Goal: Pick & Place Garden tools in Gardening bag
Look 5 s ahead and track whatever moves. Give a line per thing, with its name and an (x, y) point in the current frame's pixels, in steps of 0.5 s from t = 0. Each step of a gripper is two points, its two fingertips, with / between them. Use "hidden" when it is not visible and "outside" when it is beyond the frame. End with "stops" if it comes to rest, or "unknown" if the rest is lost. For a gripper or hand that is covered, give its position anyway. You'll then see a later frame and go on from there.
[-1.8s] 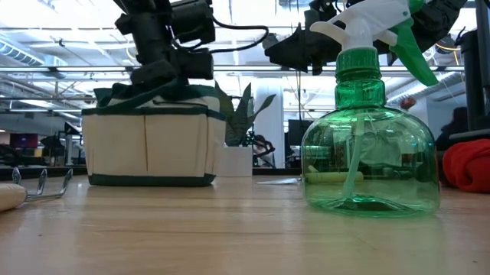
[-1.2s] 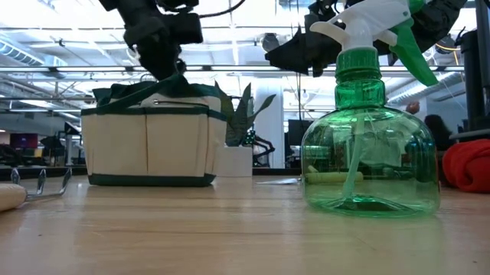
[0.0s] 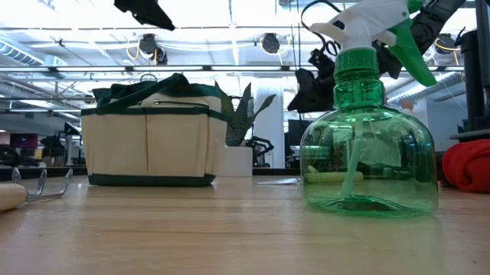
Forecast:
wooden-handled garden trowel: (326, 173) (326, 173) (326, 173) (326, 173) (325, 173) (324, 173) (323, 173) (322, 173) (319, 173) (316, 172) (311, 161)
robot's left gripper: (175, 29)/(172, 24) (165, 8)/(161, 2) (161, 2)/outside (161, 3)/outside (161, 3)/outside (161, 3)/outside (161, 3)/outside (161, 3)/outside (161, 3)/outside (160, 4)/outside (159, 7)/outside
robot's right gripper: (290, 108)/(299, 110) (297, 116)/(307, 118) (305, 143)/(316, 144) (308, 163)/(320, 166) (311, 165)/(321, 166) (309, 163)/(319, 165) (309, 165)/(318, 165) (309, 172)/(318, 171) (313, 174)/(316, 173) (312, 173)/(315, 173) (303, 156)/(306, 156)

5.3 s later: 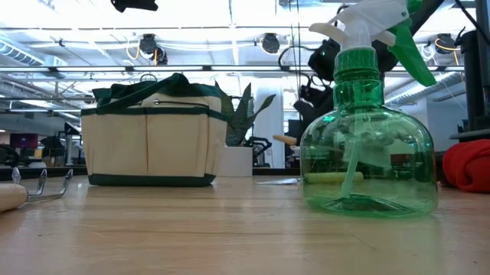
wooden-handled garden trowel: (305, 147) (296, 133) (278, 113) (268, 89) (259, 66) (252, 45) (248, 39) (249, 53) (250, 64) (250, 69) (250, 70)
robot's left gripper: (157, 9)/(154, 1) (158, 9)/(155, 1) (158, 9)/(155, 1) (158, 9)/(155, 1) (158, 9)/(155, 1) (158, 8)/(155, 0) (186, 20)/(184, 15) (200, 30)/(198, 23) (226, 45)/(226, 36) (229, 56)/(229, 48) (227, 64)/(226, 56)
robot's right gripper: (297, 140)/(299, 141) (286, 127)/(288, 128) (270, 108)/(272, 110) (258, 87)/(259, 89) (247, 53)/(248, 57) (235, 23)/(235, 27) (238, 39)/(238, 42) (244, 55)/(244, 57) (248, 68)/(248, 69) (251, 74)/(250, 75) (251, 76)/(251, 76)

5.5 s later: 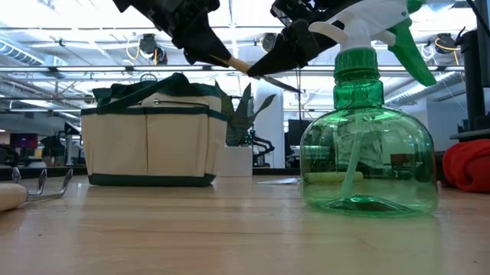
wooden-handled garden trowel: (250, 70) (249, 73) (247, 75) (225, 63) (199, 59) (175, 64) (164, 66) (154, 76) (157, 86) (163, 95) (166, 101)
robot's left gripper: (229, 64)/(228, 57) (229, 64)/(229, 61) (224, 69)/(224, 66) (206, 54)/(206, 51) (173, 44)/(172, 41) (156, 53)/(154, 50) (145, 50)/(142, 47) (134, 62)/(131, 59) (145, 72)/(143, 69) (156, 82)/(153, 80) (159, 88)/(156, 86)

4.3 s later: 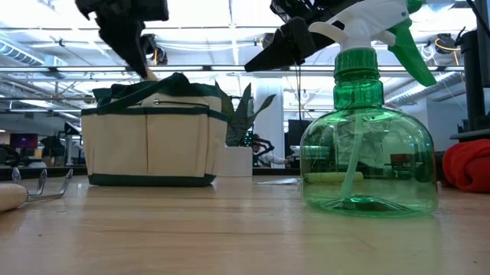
wooden-handled garden trowel: (161, 92) (167, 99) (165, 104) hidden hidden hidden hidden hidden hidden hidden hidden
beige and green gardening bag: (154, 133) (154, 133) (160, 133) (160, 133) (162, 134) stops
robot's left gripper: (150, 80)/(147, 77) (156, 86)/(154, 83) (163, 91)/(161, 89) (161, 104)/(159, 103) (164, 112)/(162, 111) (162, 124)/(160, 122) (160, 132)/(157, 131) (161, 133)/(156, 131) (161, 132)/(156, 131) (165, 131)/(161, 130) (167, 130)/(166, 130)
robot's right gripper: (247, 68)/(247, 69) (247, 68)/(247, 69) (247, 68)/(247, 69) (247, 68)/(247, 69) (247, 68)/(247, 69) (247, 68)/(247, 69) (247, 68)/(247, 69) (247, 68)/(247, 69) (247, 68)/(247, 69) (249, 72)/(249, 73) (262, 94)/(261, 95)

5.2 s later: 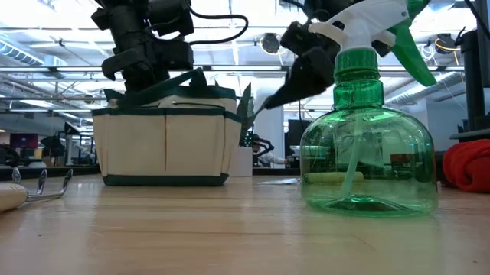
narrow wooden-handled trowel: (315, 179) (315, 179) (315, 179) (315, 179) (314, 179) (313, 179) (312, 179) (300, 166) (289, 148) (283, 115) (277, 81)
robot's left gripper: (167, 129)/(167, 128) (180, 114)/(180, 114) (180, 114)/(179, 114) (180, 114)/(179, 114) (180, 114)/(179, 114) (180, 114)/(179, 114) (179, 111)/(178, 110) (177, 90)/(176, 89) (173, 61)/(173, 61) (163, 46)/(163, 46) (156, 31)/(156, 30)
robot's right gripper: (271, 108)/(270, 109) (296, 140)/(294, 139) (315, 159)/(312, 157) (337, 178)/(333, 175) (344, 183)/(340, 181) (344, 183)/(342, 182) (340, 181)/(338, 179) (325, 170)/(324, 170) (308, 153)/(307, 153) (302, 118)/(301, 118) (298, 90)/(296, 91)

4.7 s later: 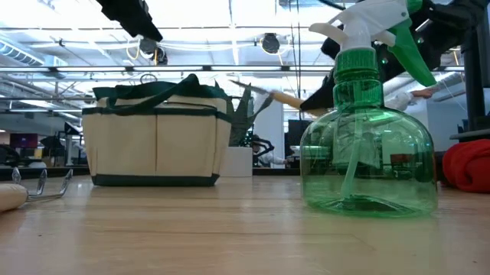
narrow wooden-handled trowel: (282, 98) (274, 70) (262, 27) (257, 16) (252, 5) (239, 0) (232, 0) stops
robot's left gripper: (160, 39)/(160, 39) (155, 28)/(155, 28) (154, 26)/(154, 26) (154, 26)/(154, 26) (155, 25)/(155, 25) (155, 25)/(155, 25) (164, 15)/(163, 14) (195, 14)/(195, 13) outside outside outside
robot's right gripper: (302, 104)/(300, 106) (292, 77)/(290, 79) (276, 39)/(275, 41) (272, 15)/(271, 17) (268, 11)/(268, 13) (244, 11)/(244, 13) outside outside outside outside outside

